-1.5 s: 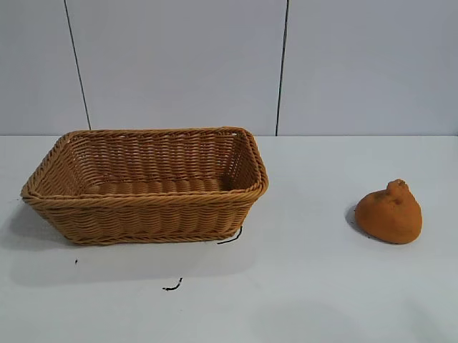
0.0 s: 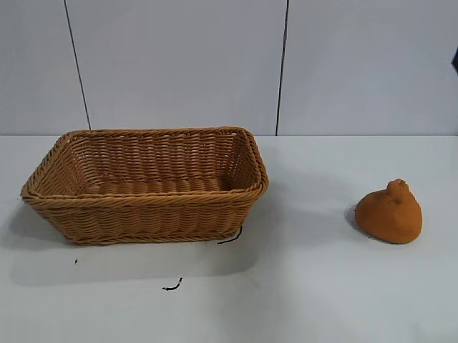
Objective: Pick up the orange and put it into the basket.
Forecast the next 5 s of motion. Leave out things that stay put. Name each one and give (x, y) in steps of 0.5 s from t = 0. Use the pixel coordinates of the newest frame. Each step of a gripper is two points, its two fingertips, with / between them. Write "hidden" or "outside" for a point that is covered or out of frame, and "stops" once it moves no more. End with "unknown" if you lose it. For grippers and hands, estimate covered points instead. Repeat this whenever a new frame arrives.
orange: (389, 214) (389, 214) (389, 214) (394, 205) (399, 135) (355, 75) (217, 99) (180, 160) (183, 182) stops
black robot gripper: outside outside (367, 199)/(432, 202) (386, 197)/(420, 191) (396, 130)/(418, 119) (350, 71)/(375, 58) (213, 96)/(233, 84) (172, 153)/(197, 141) (165, 137)/(228, 128) (259, 80)/(319, 69) (362, 74)/(424, 72)

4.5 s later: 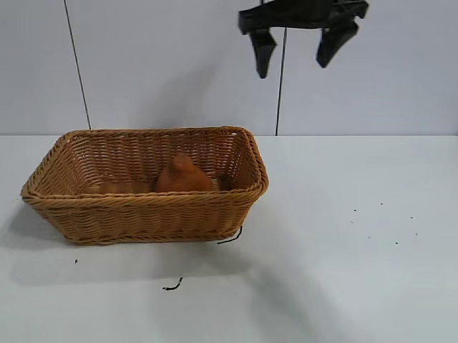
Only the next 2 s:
black robot gripper: (263, 78)/(323, 66) (366, 74)/(428, 72) (381, 94)/(447, 95) (457, 120)/(457, 121) outside

